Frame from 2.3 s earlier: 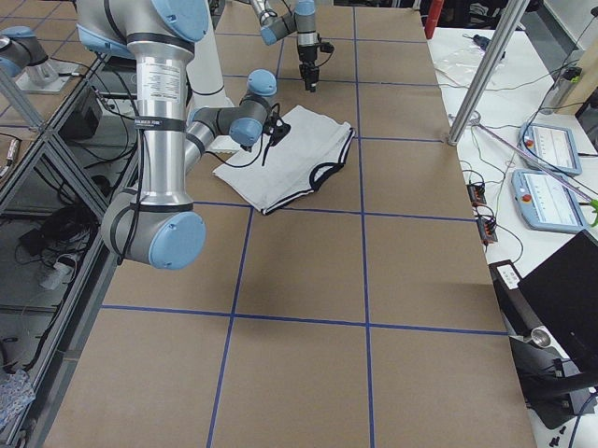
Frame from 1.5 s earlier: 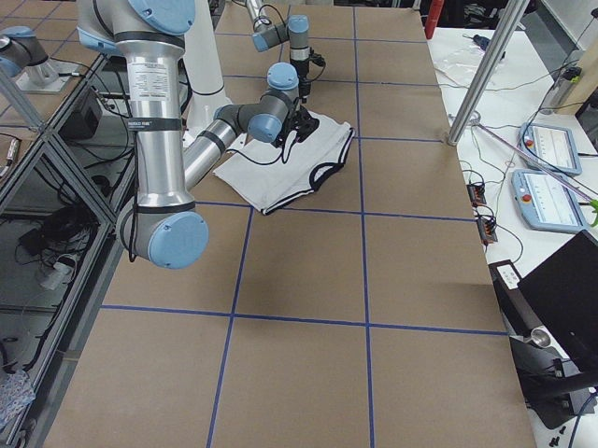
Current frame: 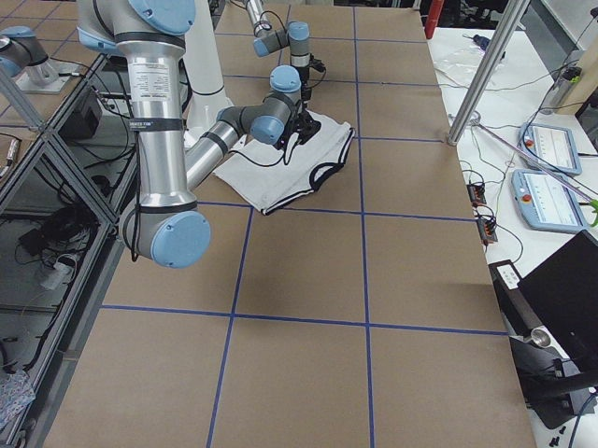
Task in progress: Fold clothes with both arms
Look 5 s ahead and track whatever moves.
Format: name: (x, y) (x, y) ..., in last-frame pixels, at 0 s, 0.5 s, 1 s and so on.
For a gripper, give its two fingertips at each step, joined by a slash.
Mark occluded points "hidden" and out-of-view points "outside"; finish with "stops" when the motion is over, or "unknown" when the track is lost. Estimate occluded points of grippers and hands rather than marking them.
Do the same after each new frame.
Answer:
light grey shirt with black trim: (287, 159) (287, 159) (288, 158) (291, 156) (314, 146) (337, 136) (342, 136) (348, 136) stops
robot's left gripper: (300, 105)/(305, 109) (296, 107)/(301, 111) (296, 110)/(296, 110) (304, 107)/(304, 107) (336, 94)/(337, 94) (377, 97)/(377, 97) (398, 105)/(398, 105) (403, 106)/(403, 106) (392, 99)/(396, 102) (383, 91)/(387, 93) (382, 90)/(385, 92)
robot's right gripper: (302, 134)/(284, 149) (303, 132)/(286, 148) (303, 133)/(286, 149) (304, 137)/(286, 152) (304, 138)/(286, 153) (307, 137)/(290, 152) (311, 135)/(294, 150) (319, 128)/(304, 144) (319, 121)/(306, 138) (307, 124)/(301, 140) (305, 125)/(305, 138)

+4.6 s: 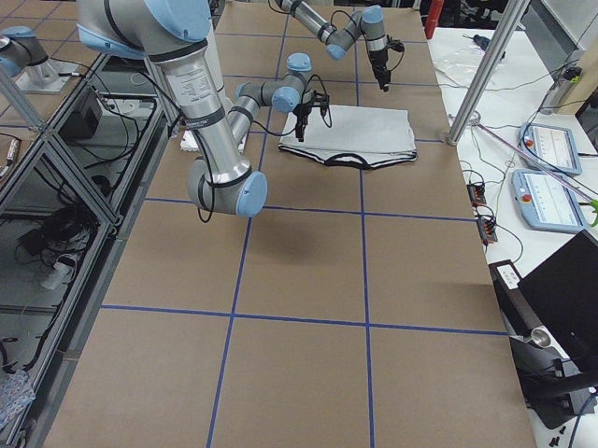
robot's right gripper: (305, 126)/(302, 141) (303, 125)/(306, 137) (300, 129)/(305, 139) (295, 135)/(301, 144) (292, 140)/(298, 149) (285, 154)/(292, 162) (282, 156)/(289, 165) (293, 141)/(300, 150) (303, 141)/(309, 150) (311, 152)/(318, 161) (318, 163)/(327, 173)

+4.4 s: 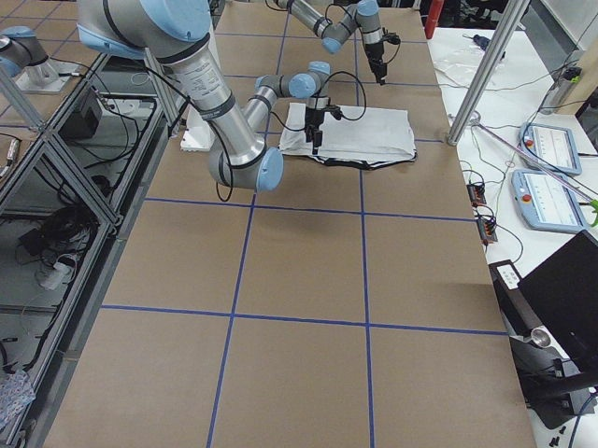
robot's right gripper: (308, 147)/(315, 156) (317, 164)/(326, 173) (321, 153)/(327, 164) (313, 136)/(307, 150) (302, 134)/(290, 147) (298, 137)/(284, 149) (297, 140)/(282, 152) (296, 141)/(282, 152) (294, 144)/(284, 152) (291, 146)/(290, 147) (292, 138)/(291, 139)

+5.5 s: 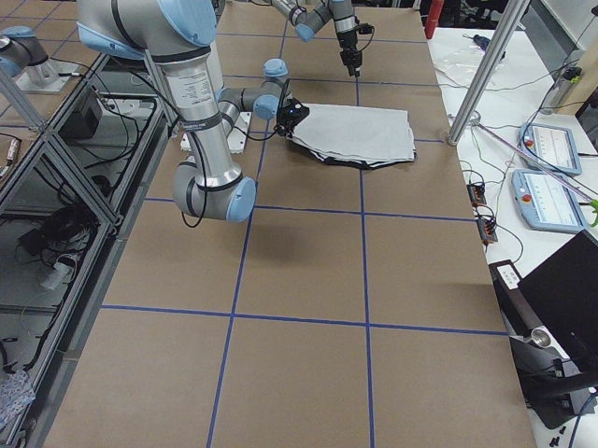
light grey shirt with black trim: (352, 135) (352, 136) (351, 136) (350, 136) (350, 136) (350, 136) (350, 136) (348, 135) (339, 132) (333, 130) (338, 132)
robot's left gripper: (352, 77)/(358, 78) (315, 93)/(322, 94) (295, 104)/(301, 106) (288, 105)/(295, 108) (287, 106)/(293, 109) (285, 107)/(291, 109) (287, 109)/(287, 109) (284, 101)/(284, 101) (270, 84)/(270, 84) (280, 78)/(280, 78) (309, 77)/(310, 77)
robot's right gripper: (292, 136)/(291, 137) (291, 139)/(290, 140) (291, 140)/(290, 141) (291, 140)/(289, 141) (291, 140)/(290, 141) (291, 139)/(290, 140) (291, 139)/(290, 139) (290, 137)/(289, 138) (277, 125)/(275, 126) (290, 112)/(289, 113) (316, 115)/(315, 116)

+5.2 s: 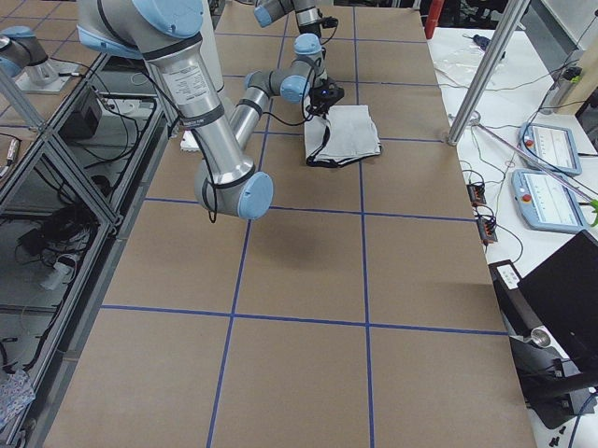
robot's left gripper: (320, 75)/(321, 75) (338, 78)/(338, 78) (351, 87)/(351, 87) (352, 89)/(352, 89) (361, 91)/(363, 92) (377, 85)/(383, 87) (379, 66)/(384, 72) (380, 36)/(377, 44) (376, 6)/(369, 14) outside/(364, 5) outside/(362, 5)
robot's right gripper: (326, 117)/(325, 118) (344, 121)/(343, 122) (356, 124)/(355, 125) (364, 127)/(363, 128) (374, 136)/(367, 142) (399, 141)/(385, 156) (403, 169)/(395, 187) (389, 216)/(391, 240) (373, 264)/(377, 293) (361, 271)/(368, 300) (366, 250)/(375, 277)

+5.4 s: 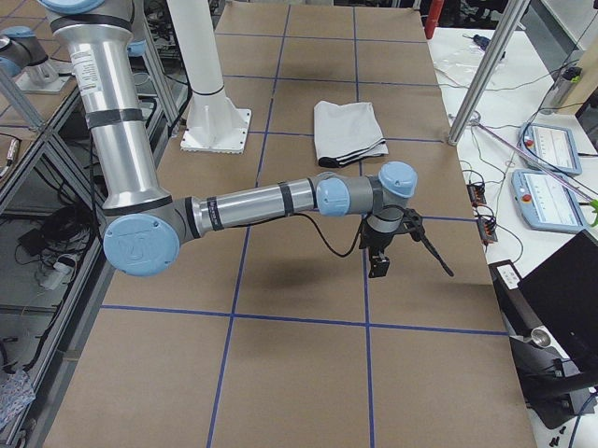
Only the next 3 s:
robot's right gripper: (362, 249)/(371, 276) (358, 249)/(368, 275) (360, 244)/(370, 269) (360, 240)/(371, 265) (360, 241)/(370, 267) (353, 251)/(360, 279) (348, 257)/(352, 285)

